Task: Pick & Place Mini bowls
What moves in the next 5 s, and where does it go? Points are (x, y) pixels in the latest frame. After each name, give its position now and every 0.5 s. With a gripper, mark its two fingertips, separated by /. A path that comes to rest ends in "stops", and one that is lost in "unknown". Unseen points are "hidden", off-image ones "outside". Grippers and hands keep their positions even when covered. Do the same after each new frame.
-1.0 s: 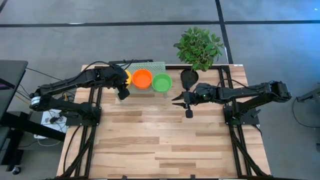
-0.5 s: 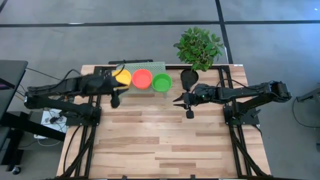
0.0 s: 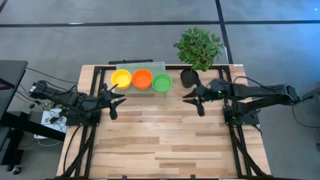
robot's left gripper: (125, 95)/(126, 98) (121, 101)/(122, 104) (122, 109)/(122, 112) (125, 105)/(125, 108) stops
robot's right gripper: (181, 100)/(181, 97) (197, 101)/(197, 99) (202, 105)/(201, 102) stops

